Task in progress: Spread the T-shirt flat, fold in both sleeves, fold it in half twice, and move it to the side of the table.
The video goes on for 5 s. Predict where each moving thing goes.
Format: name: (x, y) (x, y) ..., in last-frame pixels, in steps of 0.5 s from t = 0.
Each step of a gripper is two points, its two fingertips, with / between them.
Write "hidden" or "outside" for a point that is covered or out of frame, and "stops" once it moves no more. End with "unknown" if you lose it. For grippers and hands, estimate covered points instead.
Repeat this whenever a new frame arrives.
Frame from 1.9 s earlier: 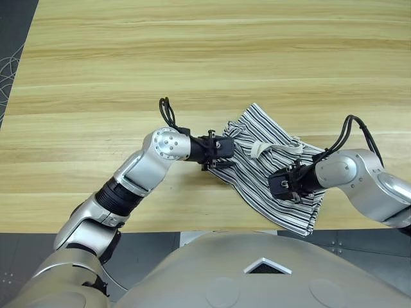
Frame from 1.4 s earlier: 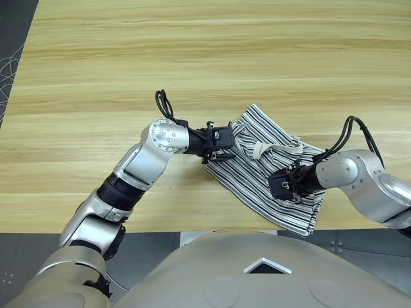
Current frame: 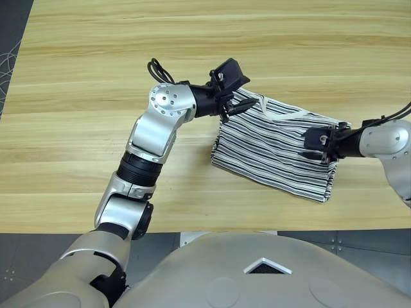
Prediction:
black-and-white striped T-shirt: (278, 144) (278, 144) (278, 144) (277, 141) (271, 137) (261, 133) stops
left gripper: (250, 80)/(259, 99) (238, 139)/(244, 158) (229, 181)/(232, 198) (230, 153)/(235, 169) (230, 124)/(237, 138) (226, 104)/(234, 117) (199, 103)/(211, 114) (203, 135)/(212, 139) (215, 175)/(220, 170) (224, 178)/(228, 174) (225, 177)/(229, 174)
right gripper: (301, 135)/(298, 153) (315, 100)/(311, 115) (325, 74)/(320, 87) (314, 89)/(310, 105) (298, 116)/(296, 133) (291, 122)/(288, 140) (305, 128)/(298, 139) (301, 148)/(295, 152) (290, 170)/(287, 168) (288, 172)/(284, 170) (295, 166)/(292, 164)

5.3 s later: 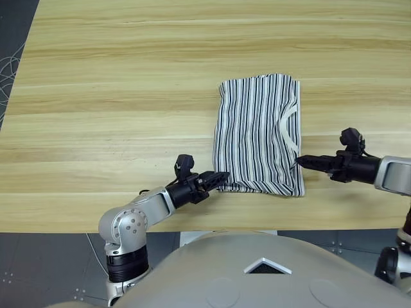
black-and-white striped T-shirt: (258, 134) (258, 134) (256, 135) (253, 136) (251, 136) (249, 133) (247, 131) (240, 128) (237, 130) (245, 144) (251, 144)
left gripper: (226, 176)/(231, 173) (226, 176)/(229, 173) (223, 177)/(227, 174) (221, 179)/(224, 176) (217, 178)/(220, 174) (211, 171)/(214, 168) (205, 164)/(207, 161) (200, 164)/(202, 161) (200, 172)/(202, 169) (206, 183)/(208, 181) (211, 179)/(213, 176)
right gripper: (299, 162)/(295, 160) (287, 168)/(281, 164) (276, 171)/(271, 166) (265, 172)/(260, 168) (258, 173)/(254, 169) (256, 172)/(252, 169) (253, 171)/(250, 168) (249, 166)/(246, 164) (250, 167)/(247, 165) (262, 183)/(259, 181) (272, 177)/(269, 175)

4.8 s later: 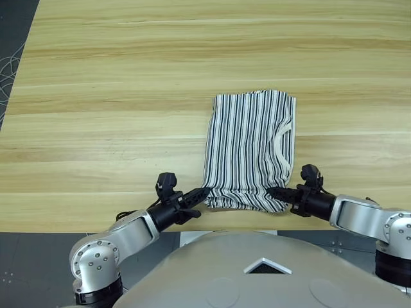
black-and-white striped T-shirt: (250, 151) (252, 132) (253, 116) (253, 107) (256, 98) (258, 92) (260, 88) (262, 84) stops
left gripper: (209, 191)/(211, 188) (214, 161)/(216, 159) (216, 128)/(218, 126) (217, 112)/(219, 110) (221, 98)/(223, 97) (222, 93)/(228, 89) (222, 90)/(234, 83) (222, 87)/(240, 76) (229, 81)/(256, 92) (262, 71)/(282, 110) (250, 92)/(272, 118)
right gripper: (269, 193)/(266, 191) (276, 153)/(274, 151) (277, 124)/(275, 123) (274, 109)/(272, 107) (272, 100)/(270, 98) (277, 90)/(276, 86) (285, 80)/(284, 72) (292, 69)/(291, 59) (306, 75)/(304, 68) (310, 72)/(307, 65) (345, 14)/(331, 13)

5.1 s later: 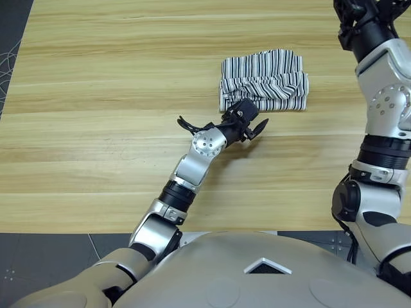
black-and-white striped T-shirt: (264, 81) (264, 81) (264, 81) (264, 82) (258, 90) (240, 119) (238, 125) stops
left gripper: (245, 98)/(268, 119) (247, 100)/(264, 116) (250, 102)/(260, 113) (253, 103)/(259, 109) (251, 114)/(255, 118) (231, 145)/(235, 149) (229, 152)/(233, 156) stops
right gripper: (353, 0)/(336, 0) (343, 1)/(326, 0) (332, 2)/(316, 1) (328, 0)/(312, 0) (318, 22)/(303, 26) (259, 116)/(252, 131) (233, 134)/(230, 150) (231, 133)/(229, 149) (236, 126)/(232, 143) (238, 123)/(234, 139) (240, 134)/(240, 148)

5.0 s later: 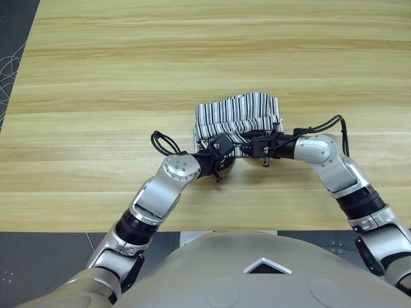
black-and-white striped T-shirt: (238, 126) (233, 124) (234, 124) (236, 123) (239, 127) (240, 128) (244, 135) (243, 135) (239, 130) (234, 126) (236, 124)
left gripper: (231, 154)/(235, 158) (232, 153)/(236, 157) (234, 154)/(238, 158) (237, 155)/(241, 160) (238, 156)/(242, 160) (239, 155)/(244, 162) (245, 137)/(254, 145) (240, 128)/(251, 136) (228, 125)/(240, 132) (215, 122)/(228, 128) (216, 123)/(229, 128)
right gripper: (240, 134)/(240, 148) (241, 122)/(240, 138) (240, 94)/(236, 112) (239, 67)/(232, 85) (247, 98)/(241, 114) (265, 83)/(256, 92) (267, 85)/(259, 96) (264, 97)/(257, 108) (258, 114)/(252, 125) (252, 132)/(247, 142) (255, 117)/(251, 123)

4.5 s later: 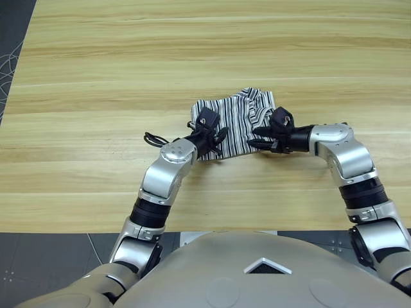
black-and-white striped T-shirt: (234, 126) (236, 124) (239, 123) (240, 122) (240, 121) (240, 115) (283, 118) (354, 127) (403, 148) stops
left gripper: (215, 122)/(228, 128) (216, 123)/(229, 128) (217, 123)/(230, 129) (218, 124)/(231, 130) (221, 122)/(233, 128) (229, 113)/(240, 120) (215, 100)/(227, 106) (187, 84)/(200, 88) (171, 77)/(184, 78) (147, 56)/(163, 60) (136, 76)/(153, 80)
right gripper: (252, 132)/(247, 142) (255, 117)/(251, 123) (258, 103)/(254, 103) (263, 89)/(260, 85) (269, 82)/(266, 79) (252, 99)/(247, 106) (292, 116)/(287, 122) (372, 132)/(368, 132) outside (353, 35)/(336, 37) (329, 99)/(312, 101)

